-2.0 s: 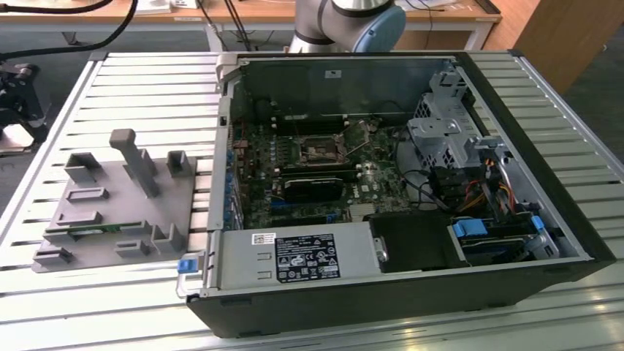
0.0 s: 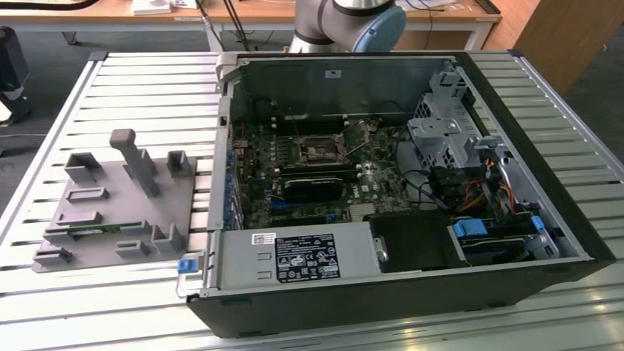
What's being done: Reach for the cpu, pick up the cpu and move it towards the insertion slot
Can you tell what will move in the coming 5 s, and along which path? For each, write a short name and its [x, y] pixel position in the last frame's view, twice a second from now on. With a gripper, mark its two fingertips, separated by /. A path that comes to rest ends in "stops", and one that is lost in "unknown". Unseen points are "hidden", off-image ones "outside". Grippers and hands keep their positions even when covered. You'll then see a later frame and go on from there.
square silver CPU chip: [1, 114] [1, 109] [2, 105] [18, 105] [35, 104] [56, 103] [76, 102] [97, 102] [118, 102] [139, 101] [159, 101]
gripper: [24, 109]/outside [19, 103]/outside [26, 100]/outside [46, 100]/[3, 101] [66, 99]/[23, 100] [82, 99]/[41, 100] [102, 98]/[62, 99] [123, 97]/[83, 99] [143, 97]/[104, 98] [163, 97]/[125, 98] [183, 97]/[145, 98]

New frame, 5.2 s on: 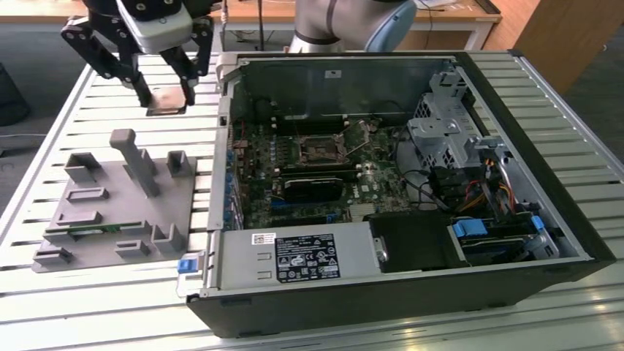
square silver CPU chip: [167, 101] [182, 99] [194, 95] [206, 92] [221, 88] [234, 86] [249, 84] [267, 84] [285, 83] [298, 82] [309, 80]
gripper: [191, 97]/[153, 98] [207, 95]/[170, 96] [219, 91]/[182, 92] [230, 87]/[195, 88] [242, 84]/[207, 85] [256, 82]/[222, 83] [272, 81]/[239, 82] [288, 80]/[256, 81] [304, 79]/[272, 80] [318, 78]/[287, 79] [330, 77]/[299, 78]

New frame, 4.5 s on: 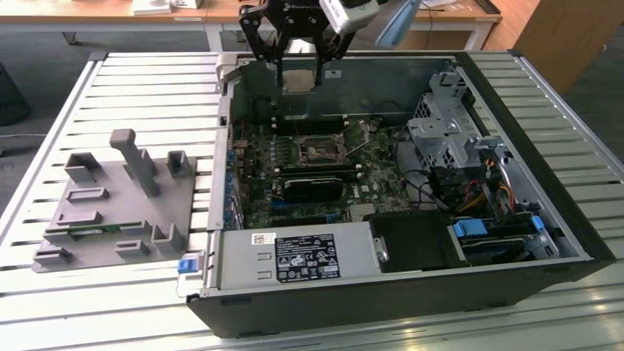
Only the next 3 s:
square silver CPU chip: [298, 82] [309, 80] [318, 78] [322, 76] [326, 73] [330, 71] [334, 68]
gripper: [318, 78]/[287, 79] [330, 77]/[299, 78] [332, 74]/[302, 75] [333, 70]/[302, 71] [338, 68]/[309, 68] [346, 67]/[316, 68] [350, 66]/[320, 67]

